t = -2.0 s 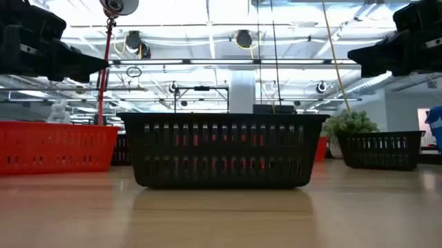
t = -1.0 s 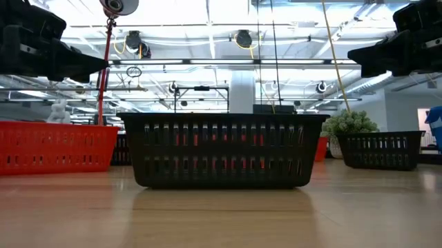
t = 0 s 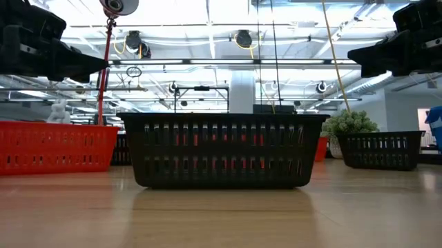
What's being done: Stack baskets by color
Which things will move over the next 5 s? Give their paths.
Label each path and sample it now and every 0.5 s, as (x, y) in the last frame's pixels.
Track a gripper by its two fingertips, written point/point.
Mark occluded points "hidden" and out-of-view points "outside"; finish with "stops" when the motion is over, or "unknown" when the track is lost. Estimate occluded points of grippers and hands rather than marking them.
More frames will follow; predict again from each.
robot's left gripper: (106, 64)/(105, 63) (106, 64)/(105, 63) (106, 64)/(105, 63) (106, 64)/(105, 63) (106, 64)/(105, 63) (107, 63)/(105, 62) (107, 48)/(106, 48) (104, 26)/(103, 25) (101, 1)/outside outside outside
robot's right gripper: (352, 53)/(352, 53) (352, 53)/(352, 53) (352, 53)/(352, 53) (352, 53)/(352, 53) (352, 49)/(352, 49) (342, 9)/(342, 9) outside outside outside outside outside

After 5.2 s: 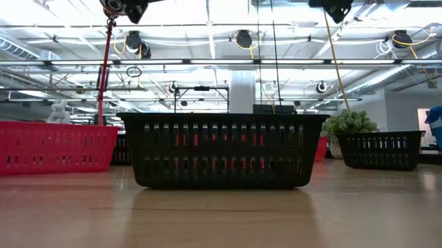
black slotted plastic basket: (381, 149) (381, 149) (381, 149) (381, 149) (381, 149) (381, 149) (381, 149) (401, 150) (379, 123) (356, 89) (330, 68)
robot's left gripper: outside (180, 16)/(180, 15) (180, 10)/(179, 8) (178, 6)/(177, 4) (178, 7)/(177, 5) (178, 7)/(177, 5) (178, 7)/(177, 5) (178, 7)/(177, 5) (180, 7)/(178, 5) outside outside
robot's right gripper: outside (351, 47)/(351, 47) (402, 81)/(402, 81) (419, 105)/(407, 105) (423, 117)/(403, 115) (434, 124)/(416, 122) (434, 131)/(416, 129) (420, 142)/(416, 142) (358, 100)/(357, 100) (319, 52)/(318, 52) (294, 16)/(293, 17)

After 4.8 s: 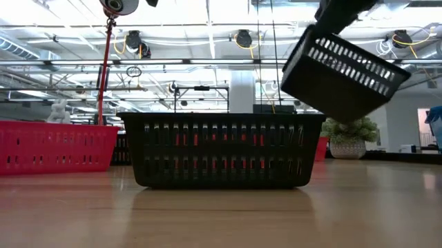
black slotted plastic basket: (344, 74) (309, 60) (286, 55) (281, 52) (281, 52) (281, 52) (280, 51) (279, 49) (272, 48) (269, 48) (264, 35)
robot's left gripper: outside outside outside outside outside (258, 12)/(247, 11) (255, 13)/(249, 14) (256, 6)/(255, 6) (260, 3)/(252, 1) (255, 7)/(250, 7) (254, 2)/(253, 2)
robot's right gripper: (310, 35)/(309, 36) (283, 14)/(283, 15) (266, 16)/(265, 16) (265, 6)/(265, 7) (266, 7)/(265, 7) (269, 1)/(268, 2) (270, 2)/(269, 3) (271, 1)/(270, 2) outside outside outside

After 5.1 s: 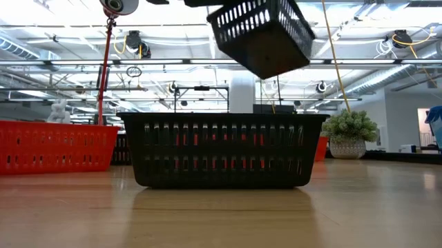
black slotted plastic basket: (262, 32) (264, 32) (262, 27) (257, 7) (257, 1) (267, 1) (268, 2) (263, 2) (258, 2) (254, 2) (232, 8)

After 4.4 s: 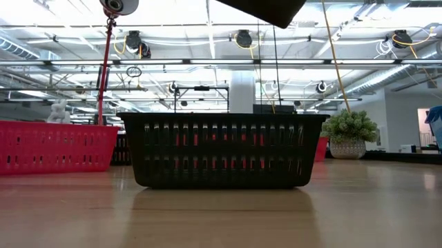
black slotted plastic basket: (259, 1) (236, 7) (214, 13) (196, 7) (197, 1) (212, 21) (223, 49) (233, 78) (229, 102) (229, 142) (229, 142)
robot's right gripper: outside outside outside outside outside outside (271, 42)/(270, 42) (270, 74)/(270, 74) (267, 76)/(265, 76) (262, 42)/(256, 52) outside

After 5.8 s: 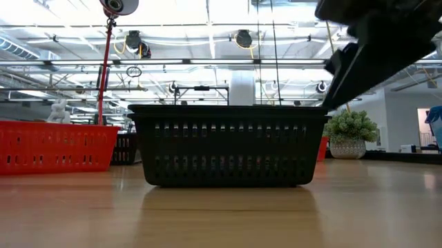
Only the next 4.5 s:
black slotted plastic basket: (229, 142) (229, 142) (220, 142) (218, 142) (216, 142) (210, 142) (204, 142) stops
black slotted plastic basket: (229, 149) (229, 149) (220, 149) (218, 149) (215, 150) (209, 150) (204, 150) stops
robot's left gripper: outside outside outside outside outside outside outside (47, 79)/(28, 72) (39, 115)/(13, 114) (38, 133)/(22, 138)
robot's right gripper: (337, 99)/(327, 107) (319, 130)/(319, 130) (302, 139)/(302, 139) (316, 129)/(316, 129) (304, 118)/(304, 118) (285, 126)/(285, 126) (314, 106)/(314, 106) (352, 67)/(352, 67) (348, 67)/(348, 67) (348, 67)/(348, 67)

